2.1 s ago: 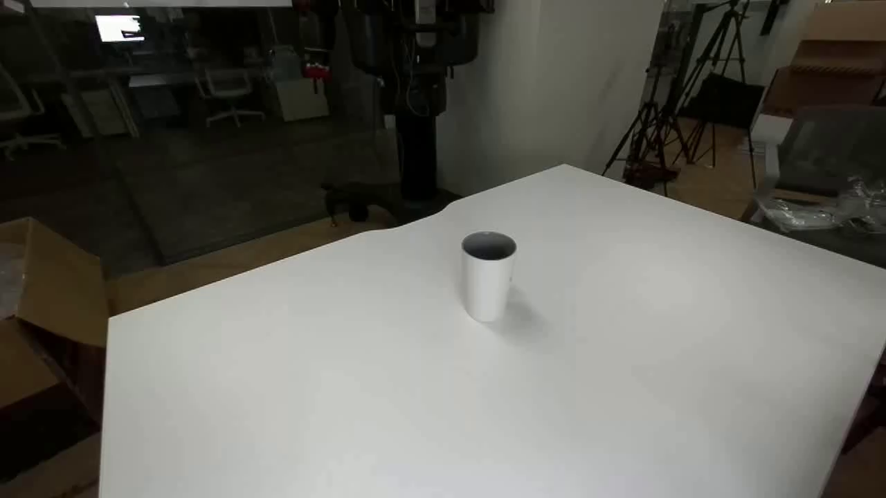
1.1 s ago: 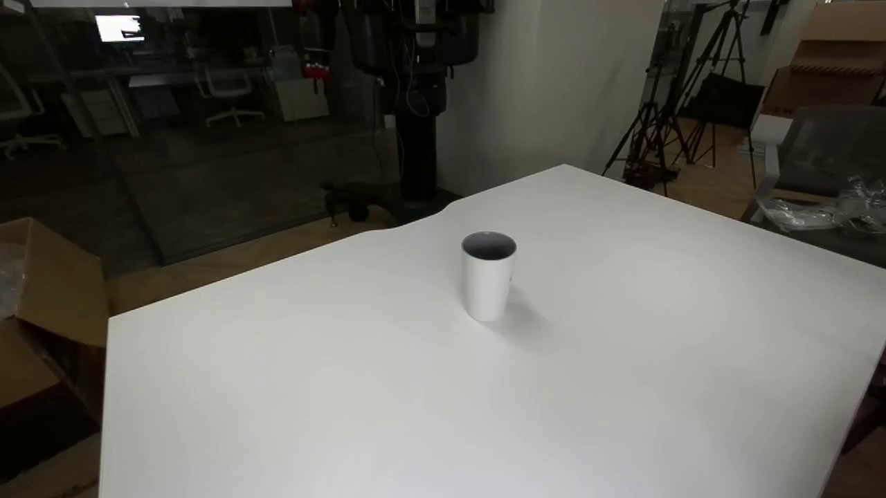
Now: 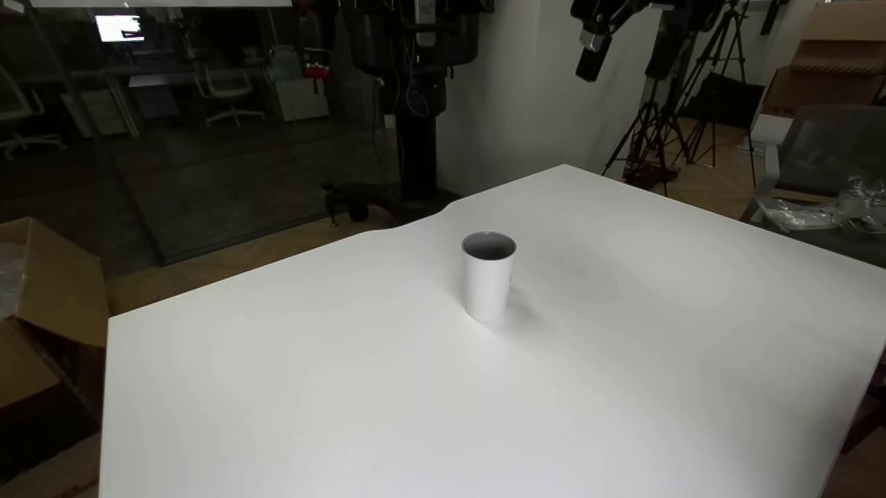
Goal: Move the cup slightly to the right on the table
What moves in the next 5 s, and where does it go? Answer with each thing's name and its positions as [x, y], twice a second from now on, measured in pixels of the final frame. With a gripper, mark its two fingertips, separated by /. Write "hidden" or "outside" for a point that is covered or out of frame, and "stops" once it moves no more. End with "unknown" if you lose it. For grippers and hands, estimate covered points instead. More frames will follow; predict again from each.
gripper: [651, 73]/[588, 73] [637, 131]/[579, 136] [636, 137]/[578, 144] [622, 152]/[572, 155] [585, 183]/[539, 191] [563, 192]/[518, 203] [532, 197]/[488, 215] [501, 210]/[454, 226] [496, 229]/[448, 247] [491, 246]/[442, 269] [491, 230]/[453, 259]

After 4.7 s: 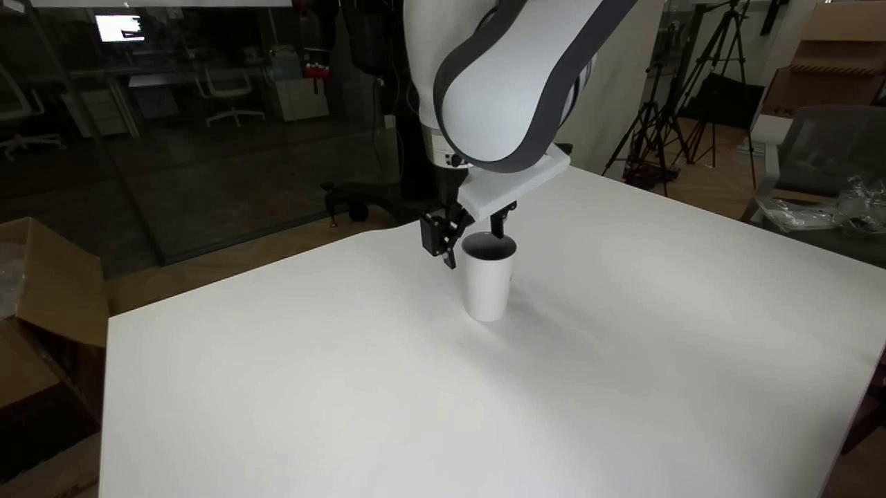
white cup with gray interior: [487, 275] [487, 276] [486, 281] [486, 285] [486, 286] [486, 286] [493, 287] [496, 288] [514, 282] [544, 275] [581, 269]
gripper: [493, 236]/[449, 263] [484, 230]/[450, 259] [473, 236]/[430, 255] [466, 248]/[415, 262] [479, 263]/[424, 276] [490, 267]/[450, 278] [479, 279]/[467, 283] [476, 282]/[471, 284] [482, 277]/[476, 279] [530, 261]/[525, 261] [574, 246]/[568, 246]

